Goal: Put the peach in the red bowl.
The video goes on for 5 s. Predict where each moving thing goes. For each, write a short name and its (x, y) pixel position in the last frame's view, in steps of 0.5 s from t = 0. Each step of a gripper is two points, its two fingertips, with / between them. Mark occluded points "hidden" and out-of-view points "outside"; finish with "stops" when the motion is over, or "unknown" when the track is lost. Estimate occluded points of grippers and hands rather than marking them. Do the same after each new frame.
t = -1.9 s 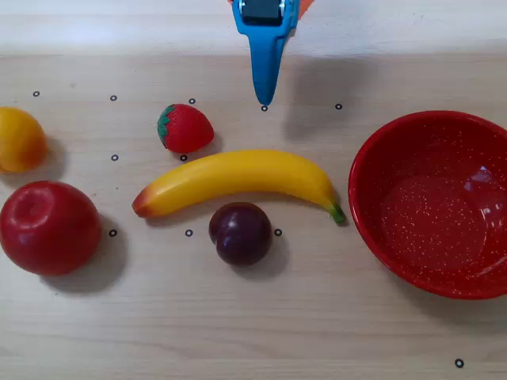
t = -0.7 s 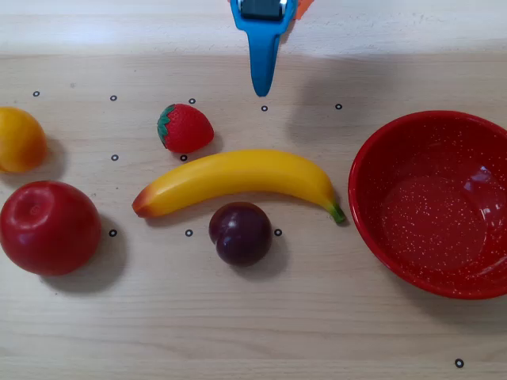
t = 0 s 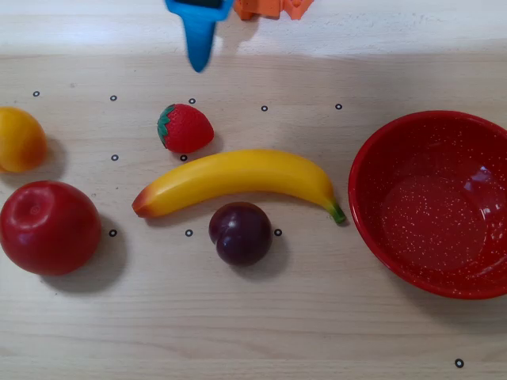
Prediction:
blue robot gripper: (202, 63)/(198, 70) (104, 61)/(90, 87) (50, 55)/(34, 75) (21, 61)/(1, 69) (27, 87)/(1, 89) (30, 111)/(1, 134) (33, 131)/(0, 173) (31, 132)/(0, 186) (29, 133)/(0, 186) (28, 133)/(0, 184) (28, 133)/(0, 181)

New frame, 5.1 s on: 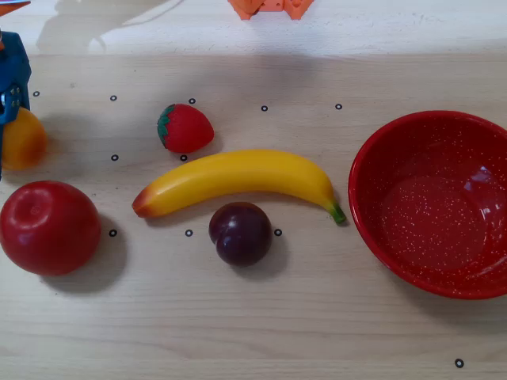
yellow-orange peach: (17, 138) hidden hidden (0, 75) (209, 60) (458, 66) (450, 138) (448, 181) (444, 199) (421, 219) (427, 233)
blue robot gripper: (28, 133)/(0, 180) outside outside outside (218, 51)/(203, 87) (409, 62)/(505, 85) (417, 135)/(499, 174) (418, 138)/(504, 176) (439, 135)/(505, 161) (325, 73)/(329, 86) (270, 63)/(270, 70)

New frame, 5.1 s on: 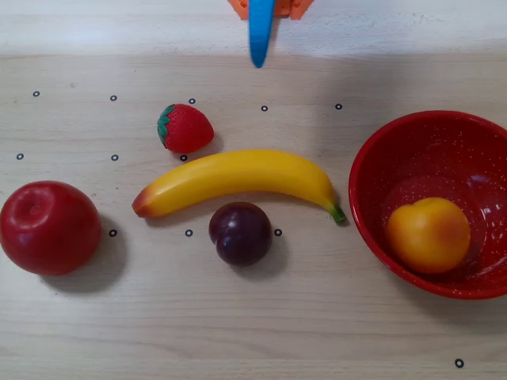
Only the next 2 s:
blue robot gripper: (259, 61)/(258, 67) (262, 93)/(262, 97) (263, 102)/(263, 106) stops

